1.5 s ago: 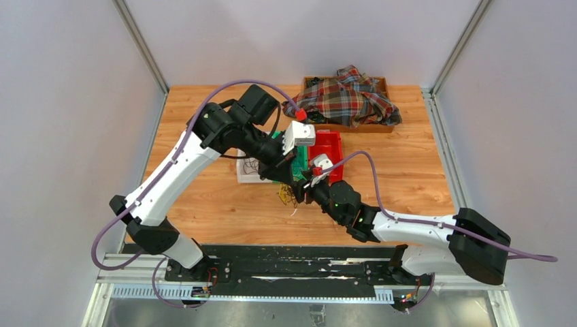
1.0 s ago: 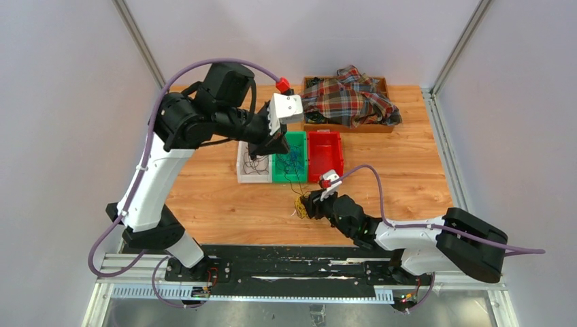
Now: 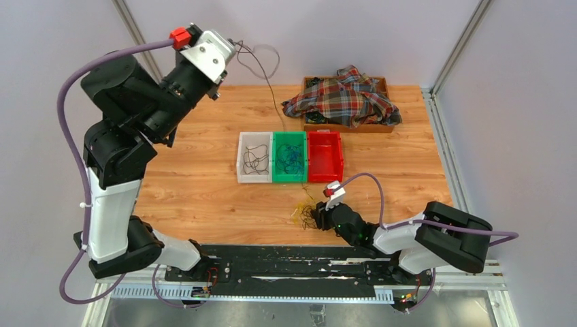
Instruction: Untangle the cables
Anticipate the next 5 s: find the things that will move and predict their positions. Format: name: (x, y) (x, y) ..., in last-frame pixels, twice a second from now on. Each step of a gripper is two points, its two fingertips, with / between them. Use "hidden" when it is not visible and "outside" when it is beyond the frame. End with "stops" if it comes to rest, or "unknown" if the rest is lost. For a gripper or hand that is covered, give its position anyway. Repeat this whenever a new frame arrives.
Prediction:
dark brown cable: (267, 83) (236, 59) (204, 35) (232, 69) (257, 114) (255, 131) (258, 145) (257, 154) (256, 159) stops
dark brown cable: (310, 218) (312, 219) (314, 220) (317, 220) (319, 220) stops
yellow cable: (304, 211) (306, 212) (309, 214) (312, 215) (314, 214) stops
robot's left gripper: (234, 42)/(234, 42) outside outside (237, 64)/(237, 64) (245, 68)/(245, 68) (238, 90)/(238, 90) (243, 90)/(243, 90) (250, 127)/(250, 127) (251, 139)/(251, 139) (254, 142)/(254, 142) (253, 124)/(264, 138)
robot's right gripper: (311, 211)/(317, 207) (314, 212)/(320, 209) (317, 213)/(323, 210) (322, 206)/(328, 204) (330, 208)/(335, 206) (333, 206)/(338, 205) (336, 205)/(341, 204) (336, 205)/(341, 204) (339, 206)/(344, 205) stops

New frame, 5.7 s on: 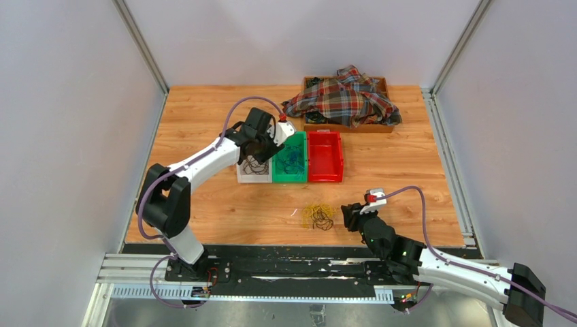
dark brown cable: (322, 220) (322, 220) (322, 220) (322, 220) (322, 220) (322, 220) (321, 220) (319, 218) (316, 219) (310, 211) (297, 208)
yellow cable: (317, 214) (317, 214) (317, 214) (317, 214) (316, 215) (317, 215) (317, 215) (316, 214) (314, 215) (305, 212) (291, 214)
robot's left gripper: (262, 148)/(268, 157) (259, 146)/(261, 149) (256, 127)/(271, 147) (268, 153)/(280, 176) (278, 186)/(285, 206) (299, 204)/(304, 218) (301, 212)/(304, 216) (297, 213)/(297, 213) (291, 210)/(291, 210) (286, 190)/(288, 202) (294, 190)/(294, 203)
robot's right gripper: (342, 206)/(347, 205) (342, 206)/(347, 205) (341, 206)/(350, 204) (328, 204)/(340, 198) (320, 201)/(328, 197) (335, 198)/(342, 197) (332, 203)/(346, 199) (324, 226)/(333, 221) (326, 221)/(327, 221) (320, 208)/(321, 208) (304, 203)/(304, 203)

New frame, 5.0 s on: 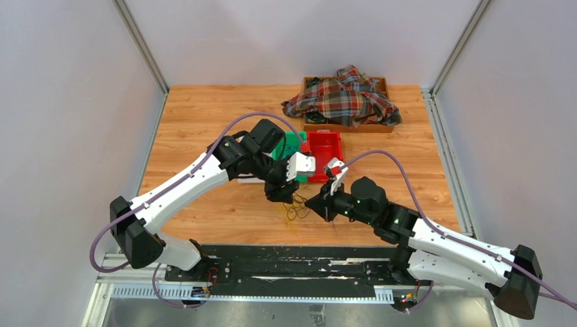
dark brown cable: (298, 208) (291, 204) (286, 201) (282, 197) (283, 202) (298, 198) (291, 197) (282, 203) (279, 200) (279, 188) (281, 180)
yellow cable: (292, 214) (285, 213) (280, 212) (275, 212) (277, 218) (282, 219) (290, 219) (286, 223) stops
robot's left gripper: (294, 189)/(293, 203) (296, 197)/(295, 204) (296, 194)/(296, 194) (283, 188)/(283, 188) (282, 190)/(282, 190) (276, 187)/(278, 196) (272, 173)/(274, 198) (279, 182)/(279, 193) (279, 189)/(279, 189) (278, 173)/(278, 173) (275, 164)/(275, 164)
robot's right gripper: (305, 203)/(305, 203) (296, 198)/(297, 198) (304, 194)/(305, 194) (302, 196)/(313, 185) (290, 201)/(297, 192) (304, 190)/(304, 190) (296, 185)/(297, 184) (282, 193)/(282, 192) (282, 191)/(284, 188) (277, 203)/(288, 184) (267, 191)/(272, 184)

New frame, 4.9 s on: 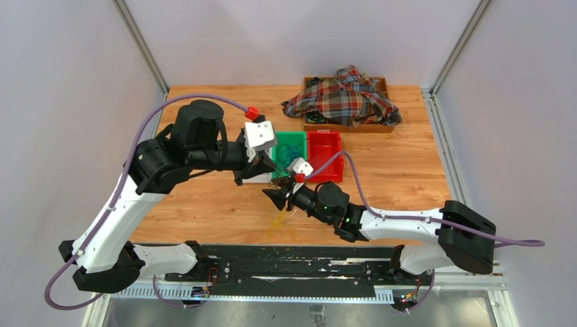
dark brown cable: (279, 182) (287, 165) (275, 164) (262, 164) (257, 162) stops
yellow cable: (281, 224) (296, 222) (301, 223) (306, 224) (309, 224) (311, 224) stops
robot's left gripper: (276, 169)/(276, 169) (262, 135)/(262, 135) (234, 77)/(234, 77) (246, 105)/(246, 105) (255, 133)/(255, 133) (253, 131)/(253, 131) (256, 142)/(256, 142) (254, 147)/(260, 156) (253, 131)/(267, 152) (250, 148)/(264, 169) (249, 151)/(263, 173)
robot's right gripper: (263, 189)/(270, 181) (288, 204)/(288, 203) (306, 217)/(306, 216) (308, 215)/(311, 214) (312, 212)/(325, 204) (315, 208)/(329, 201) (318, 205)/(333, 197) (319, 202)/(336, 194) (317, 202)/(336, 195) (326, 210)/(340, 206) (331, 216)/(338, 214)

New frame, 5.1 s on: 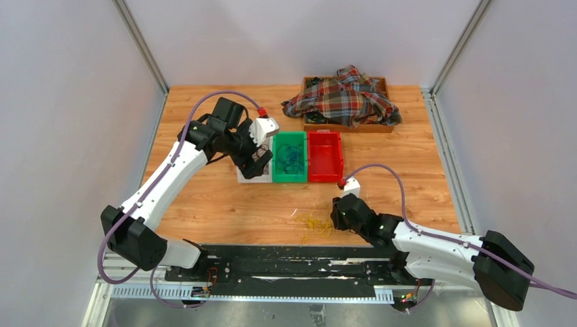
yellow cable: (316, 224) (316, 224) (316, 224) (317, 224) (314, 221) (291, 200) (282, 211) (275, 219) (276, 218) (278, 227) (278, 225)
robot's left gripper: (250, 152)/(263, 173) (253, 155)/(265, 177) (255, 156)/(266, 178) (253, 156)/(265, 177) (252, 156)/(264, 178) (262, 161)/(268, 187) (274, 185)/(273, 211) (277, 195)/(276, 205) (274, 193)/(274, 195) (277, 188)/(275, 211) (280, 199)/(279, 209)
robot's right gripper: (332, 215)/(337, 213) (324, 200)/(324, 200) (327, 210)/(341, 206) (334, 219)/(343, 217) (329, 208)/(329, 207) (300, 191)/(300, 191) (279, 198)/(279, 198) (276, 204)/(276, 204) stops

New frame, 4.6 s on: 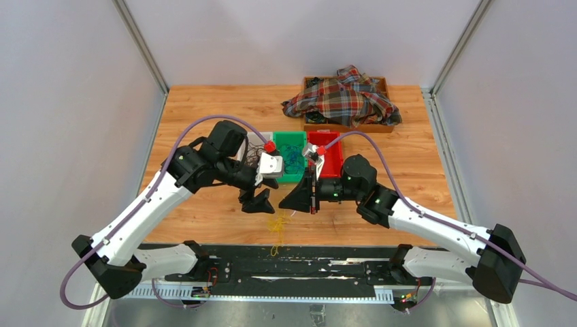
yellow cable: (278, 228) (278, 224) (279, 212) (275, 204) (276, 199) (280, 197) (280, 197) (282, 197) (285, 195) (292, 192) (299, 184)
robot's left gripper: (278, 189)/(276, 212) (279, 203)/(279, 207) (276, 187)/(276, 187) (281, 180)/(281, 180) (283, 182)/(283, 182) (279, 173)/(279, 173) (277, 168)/(277, 168) (276, 171)/(276, 171) (282, 177)/(282, 177) (287, 154)/(287, 154) (277, 117)/(277, 117)
robot's right gripper: (279, 205)/(279, 205) (278, 206)/(278, 206) (283, 201)/(283, 199) (282, 183)/(292, 171) (283, 172)/(295, 163) (299, 183)/(314, 170) (280, 185)/(293, 170) (280, 169)/(294, 159) (270, 168)/(281, 160) (276, 187)/(284, 182) (287, 199)/(293, 195)

